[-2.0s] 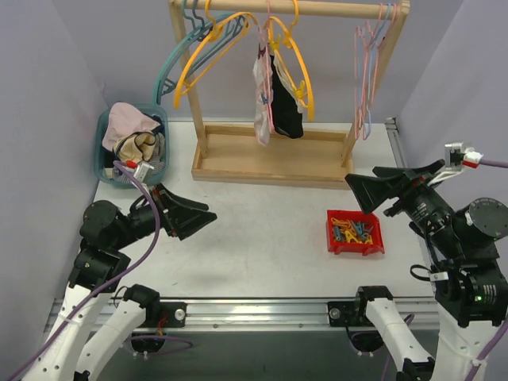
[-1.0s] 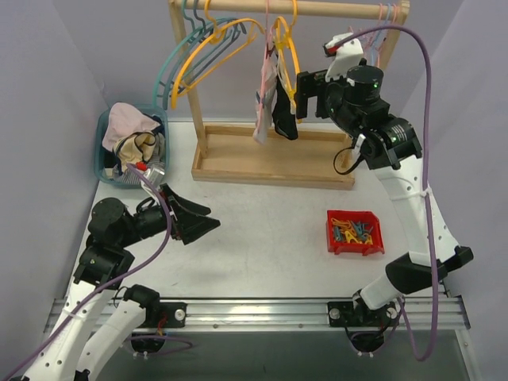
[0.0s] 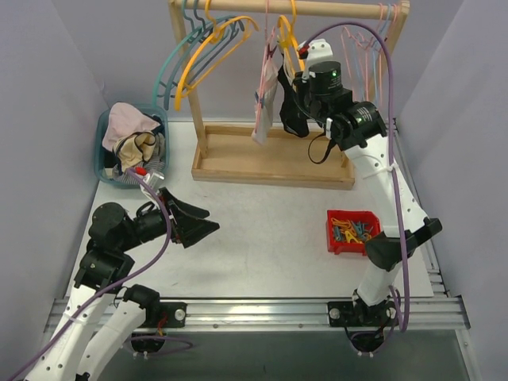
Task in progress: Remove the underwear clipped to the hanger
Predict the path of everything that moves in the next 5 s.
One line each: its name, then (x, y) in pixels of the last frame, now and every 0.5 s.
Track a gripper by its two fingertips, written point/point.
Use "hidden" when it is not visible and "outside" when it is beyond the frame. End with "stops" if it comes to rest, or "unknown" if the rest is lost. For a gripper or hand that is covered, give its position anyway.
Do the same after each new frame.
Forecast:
yellow plastic hanger: (293, 52) (300, 49) (303, 47) (306, 46) (310, 45) (331, 71) (338, 137) (306, 176) (281, 180) (251, 208) (246, 211)
black underwear with beige waistband: (293, 98) (294, 98) (297, 100) (299, 102) (303, 104) (321, 130) (330, 189) (307, 224) (289, 218) (265, 227) (265, 227)
yellow clothespin: hidden (308, 83) (311, 82) (313, 81) (319, 80) (343, 113) (356, 181) (323, 210) (298, 212) (268, 239) (260, 241)
yellow clothespin: (284, 41) (285, 43) (286, 44) (288, 44) (291, 44) (304, 69) (308, 137) (280, 182) (258, 181) (232, 206) (230, 204)
robot's left gripper: (209, 212)/(218, 223) (209, 211)/(219, 222) (211, 210)/(222, 218) (211, 209)/(222, 217) (212, 209)/(223, 216) (212, 209)/(223, 216) (212, 213)/(223, 219) (210, 218)/(221, 222) (210, 218)/(221, 221) (209, 224)/(222, 224) (228, 240)/(240, 237)
robot's right gripper: (299, 101)/(306, 100) (308, 92)/(315, 91) (322, 75)/(328, 74) (322, 73)/(330, 73) (325, 68)/(332, 68) (348, 96)/(356, 95) (358, 177)/(364, 176) (335, 199)/(340, 198) (308, 199)/(313, 199) (268, 242)/(273, 240) (264, 241)/(269, 239)

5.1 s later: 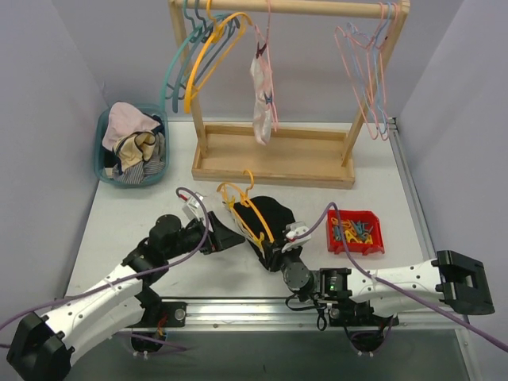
yellow clothespin: (260, 241) (257, 241) (255, 242) (255, 242) (256, 242) (256, 243) (256, 245) (255, 247) (245, 246) (232, 263) (229, 268)
robot's left gripper: (232, 241)/(244, 238) (239, 233)/(254, 229) (243, 239)/(250, 238) (243, 250)/(245, 250) (233, 243)/(249, 237) (236, 248)/(255, 239) (238, 249)/(256, 239) (251, 242)/(251, 241) (241, 241)/(241, 241) (212, 244)/(231, 235) (207, 223)/(228, 214)
robot's right gripper: (263, 241)/(268, 240) (261, 241)/(267, 240) (261, 241)/(266, 239) (265, 236)/(270, 235) (263, 240)/(268, 238) (257, 245)/(263, 243) (254, 248)/(260, 246) (256, 249)/(261, 246) (258, 247)/(263, 245) (266, 241)/(272, 239) (267, 243)/(273, 241)

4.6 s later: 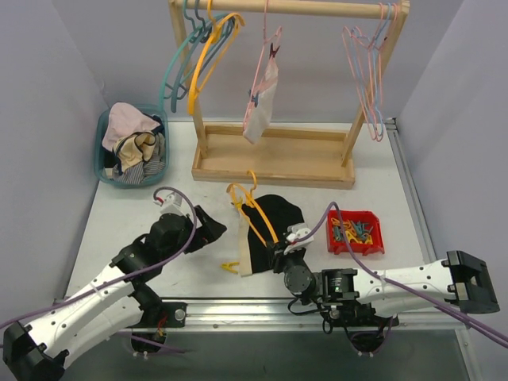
yellow plastic hanger: (253, 209) (252, 210) (251, 210) (254, 208) (260, 207) (264, 204) (265, 204) (265, 203) (265, 203) (266, 204) (277, 196)
black underwear with beige waistband: (268, 231) (268, 231) (268, 231) (269, 231) (272, 232) (279, 232) (279, 232) (279, 232) (279, 232) (275, 235) (270, 236)
yellow clothespin: (237, 205) (237, 205) (237, 206) (238, 206) (242, 204) (249, 201) (250, 201) (251, 200) (252, 200) (241, 207) (229, 214)
robot's left gripper: (205, 236)/(225, 227) (211, 217)/(233, 210) (215, 206)/(237, 200) (214, 208)/(236, 202) (217, 217)/(235, 208) (214, 227)/(232, 216) (234, 206)/(246, 193) (241, 205)/(249, 191) (246, 198)/(246, 198) (235, 204)/(236, 204) (213, 225)/(230, 214)
robot's right gripper: (267, 241)/(273, 240) (267, 244)/(272, 242) (264, 244)/(269, 242) (266, 241)/(272, 239) (274, 239)/(280, 238) (276, 239)/(281, 238) (274, 239)/(279, 237) (273, 239)/(279, 238) (273, 239)/(279, 237) (277, 238)/(283, 237) (284, 236)/(290, 234)

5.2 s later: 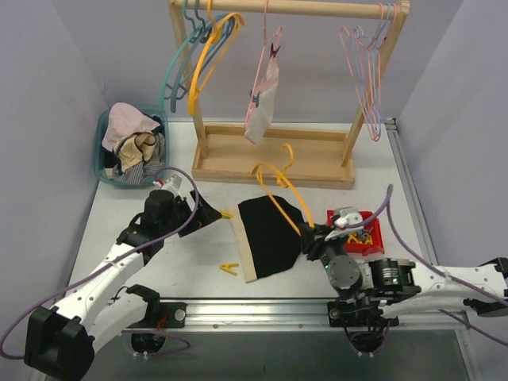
yellow plastic hanger: (285, 188) (302, 138) (318, 94) (327, 78) (335, 63) (338, 52) (343, 62) (337, 60) (341, 60) (345, 60) (336, 60)
black underwear with beige waistband: (268, 236) (268, 236) (268, 236) (268, 236) (268, 236) (268, 236) (268, 236) (268, 236) (264, 236) (259, 236) (254, 234)
robot's left gripper: (202, 223)/(220, 214) (199, 228)/(218, 220) (200, 228)/(219, 221) (202, 225)/(221, 218) (203, 225)/(222, 218) (203, 225)/(222, 218) (202, 224)/(220, 218) (201, 224)/(220, 218) (198, 223)/(218, 217) (205, 210)/(224, 206) (200, 213)/(220, 209)
robot's right gripper: (300, 223)/(306, 222) (313, 187)/(321, 186) (326, 113)/(333, 113) (335, 90)/(343, 88) (366, 76)/(374, 75) (351, 86)/(359, 86) (332, 129)/(368, 129) (266, 226)/(296, 217) (257, 235)/(280, 230) (255, 237)/(267, 234) (259, 231)/(262, 231)

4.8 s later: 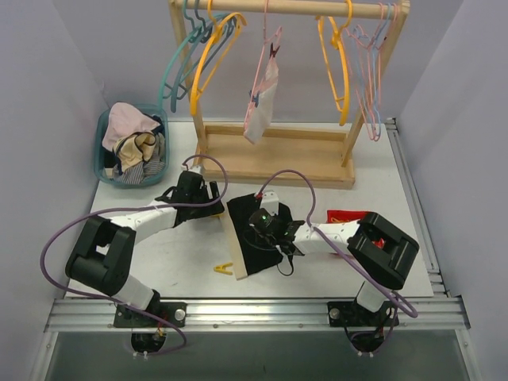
black underwear with beige waistband: (255, 234) (254, 233) (253, 232) (252, 231) (249, 228) (250, 228) (269, 236) (276, 236) (277, 235) (279, 235) (282, 232)
yellow clothespin: (215, 214) (214, 212) (213, 211) (212, 210) (206, 211) (202, 217) (224, 217) (234, 209) (239, 209) (247, 216) (254, 210)
robot's left gripper: (203, 212)/(223, 208) (205, 215)/(213, 213) (201, 213)/(214, 208) (207, 207)/(211, 205) (197, 208)/(197, 208) (195, 213)/(195, 213) (224, 207)/(224, 207) (236, 200)/(236, 200) (235, 204)/(235, 204) (230, 206)/(246, 197) (232, 217)/(243, 204)
robot's right gripper: (259, 232)/(262, 231) (259, 230)/(262, 230) (259, 230)/(262, 230) (259, 230)/(262, 230) (261, 229)/(263, 228) (265, 227)/(268, 227) (252, 226)/(273, 220) (237, 242)/(259, 231) (253, 219)/(256, 218) (261, 220)/(264, 219) (269, 214)/(272, 213)

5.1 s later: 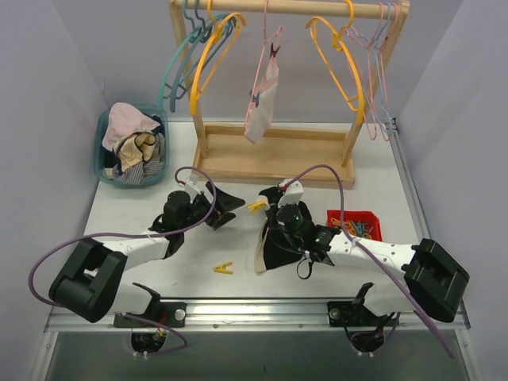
black underwear with beige waistband: (283, 231) (281, 230) (278, 228) (277, 229) (277, 230) (278, 230) (281, 229) (283, 228) (279, 227) (273, 223) (273, 216)
yellow clothespin: (256, 206) (254, 205) (251, 205) (251, 205) (253, 205) (250, 207) (243, 216) (236, 226) (236, 225) hidden hidden
robot's left gripper: (235, 214)/(244, 201) (245, 211)/(248, 195) (252, 206)/(252, 190) (253, 206)/(252, 192) (253, 206)/(253, 200) (250, 206)/(249, 201) (239, 221)/(241, 217) (219, 230)/(230, 226) (203, 225)/(223, 222) (252, 218)/(269, 229) (261, 213)/(279, 223)
robot's right gripper: (268, 212)/(270, 211) (265, 210)/(267, 209) (261, 210)/(264, 210) (261, 211)/(263, 210) (263, 213)/(266, 213) (272, 212)/(275, 212) (281, 207)/(284, 207) (269, 209)/(271, 209) (265, 207)/(268, 206) (260, 200)/(263, 200) (266, 194)/(268, 194)

